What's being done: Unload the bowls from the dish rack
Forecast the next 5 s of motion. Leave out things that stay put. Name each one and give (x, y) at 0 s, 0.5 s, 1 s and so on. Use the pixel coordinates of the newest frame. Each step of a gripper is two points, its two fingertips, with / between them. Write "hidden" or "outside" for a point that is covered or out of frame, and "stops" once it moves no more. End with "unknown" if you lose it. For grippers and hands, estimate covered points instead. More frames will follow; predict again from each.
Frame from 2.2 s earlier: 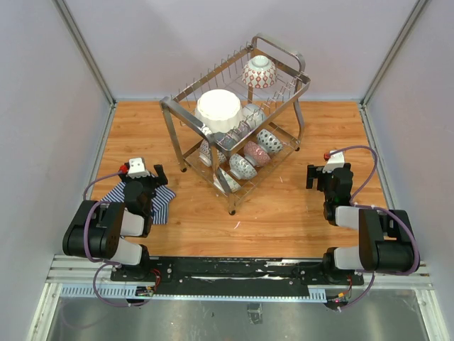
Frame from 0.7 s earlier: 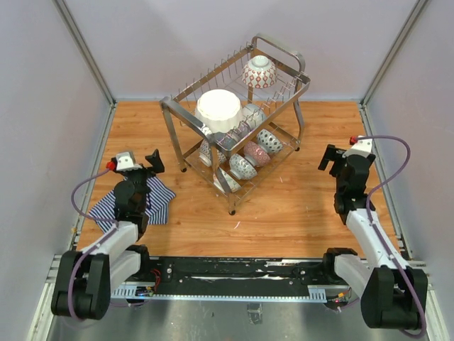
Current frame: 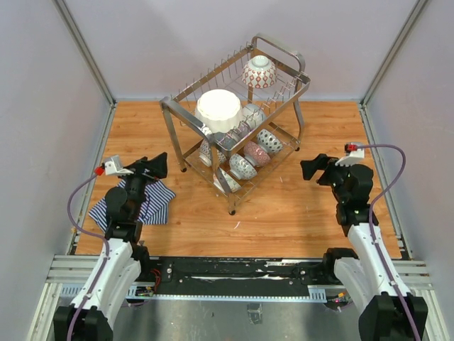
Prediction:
two-tier metal dish rack: (236, 122) (236, 122) (236, 122) (236, 122) (236, 122) (236, 122) (236, 122) (236, 122) (234, 122) (228, 120) (223, 118)
white bowl with black dots: (269, 141) (269, 141) (269, 141) (269, 141) (269, 141) (269, 141) (269, 141) (269, 141) (267, 142) (262, 143) (256, 143)
pink patterned bowl: (256, 154) (256, 154) (256, 154) (256, 154) (256, 154) (256, 154) (256, 154) (256, 154) (254, 154) (247, 154) (241, 153)
robot's left gripper: (147, 157)/(165, 152) (150, 159)/(168, 154) (157, 159)/(174, 155) (157, 160)/(175, 156) (155, 162)/(173, 158) (152, 163)/(171, 159) (151, 163)/(169, 159) (148, 164)/(167, 159) (148, 165)/(167, 160) (146, 166)/(165, 161) (138, 167)/(158, 159)
robot's right gripper: (303, 161)/(324, 163) (280, 167)/(302, 160) (279, 170)/(301, 162) (245, 193)/(262, 174) (219, 198)/(236, 176) (214, 189)/(232, 172) (214, 185)/(234, 168) (211, 187)/(225, 174) (211, 183)/(219, 177) (205, 178)/(210, 174) (187, 169)/(192, 166)

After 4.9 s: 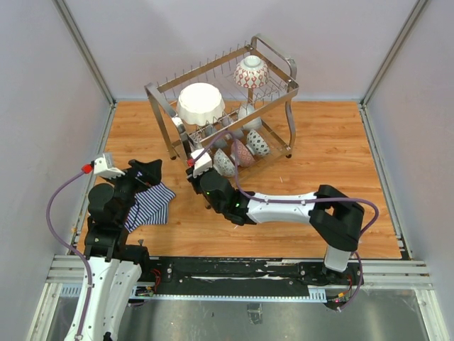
two-tier metal dish rack: (223, 118) (219, 117) (219, 117) (219, 117) (219, 117) (219, 117) (218, 116) (217, 115) (216, 115) stops
white bowl with black dots: (257, 143) (253, 143) (253, 143) (253, 143) (253, 143) (253, 143) (251, 143) (249, 143) (247, 143) stops
pink patterned bowl: (242, 153) (236, 153) (236, 153) (236, 153) (236, 153) (236, 153) (235, 152) (233, 152) (230, 151) (228, 151) (226, 150)
robot's left gripper: (139, 166)/(159, 159) (134, 167)/(155, 159) (140, 165)/(161, 159) (152, 162)/(171, 158) (171, 162)/(189, 163) (175, 161)/(195, 162) (172, 161)/(191, 160) (166, 159)/(187, 157) (165, 153)/(185, 152) (159, 146)/(179, 143) (155, 151)/(174, 147)
robot's right gripper: (190, 170)/(195, 167) (174, 166)/(189, 157) (185, 172)/(207, 159) (228, 159)/(253, 149) (273, 149)/(300, 144) (281, 137)/(306, 131) (275, 139)/(299, 132) (274, 141)/(297, 133) (269, 144)/(291, 136) (266, 142)/(288, 134) (261, 149)/(281, 140)

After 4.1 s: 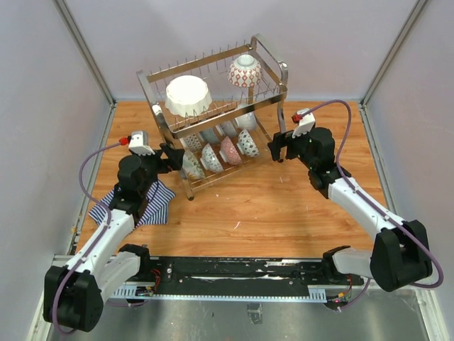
robot's right gripper: (269, 143)/(291, 135) (265, 143)/(287, 134) (259, 151)/(278, 142) (248, 150)/(264, 143) (244, 144)/(257, 139) (241, 141)/(250, 138) (240, 139)/(246, 138) (240, 139)/(244, 138) stops

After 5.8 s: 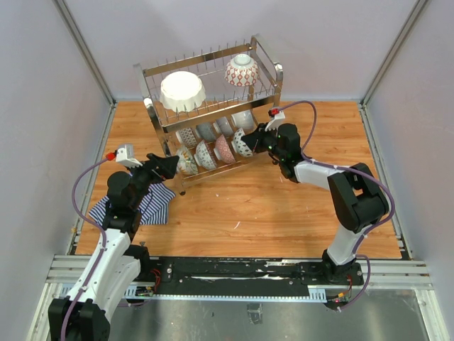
white bowl with black dots: (242, 143) (240, 143) (243, 140) (242, 137) (241, 138) (258, 148) (296, 153) (322, 133) (339, 119) stops
robot's right gripper: (243, 137)/(244, 137) (242, 135)/(243, 135) (241, 134)/(242, 134) (240, 131)/(241, 131) (238, 127)/(238, 127) (248, 151)/(249, 151) (296, 161)/(297, 161) (327, 124)/(328, 124) (335, 107)/(336, 107) (330, 111)/(331, 111) (329, 112)/(330, 112)

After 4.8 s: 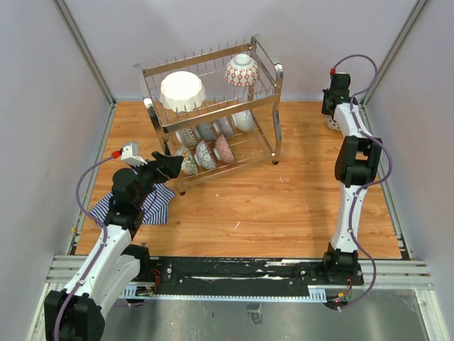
robot's right gripper: (329, 111)/(330, 111) (327, 112)/(331, 112) (320, 116)/(330, 117) (312, 108)/(324, 108) (272, 139)/(283, 136) (238, 153)/(243, 151) (225, 150)/(230, 149) (223, 150)/(226, 149) (223, 147)/(223, 147) (222, 146)/(222, 146) (223, 144)/(224, 144)

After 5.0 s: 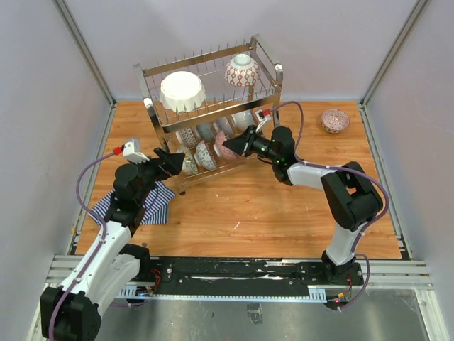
pink patterned bowl: (224, 146) (245, 150) (266, 154) (290, 154) (316, 127) (339, 101) (336, 107) (334, 114) (333, 116) stops
robot's right gripper: (223, 143)/(224, 143) (228, 147)/(228, 147) (250, 151)/(250, 150) (284, 157)/(285, 157) (326, 131)/(327, 131) (331, 91)/(331, 92) (331, 100)/(332, 100) (329, 104)/(330, 104) (328, 109)/(328, 109) (327, 111)/(328, 111) (326, 115)/(326, 115)

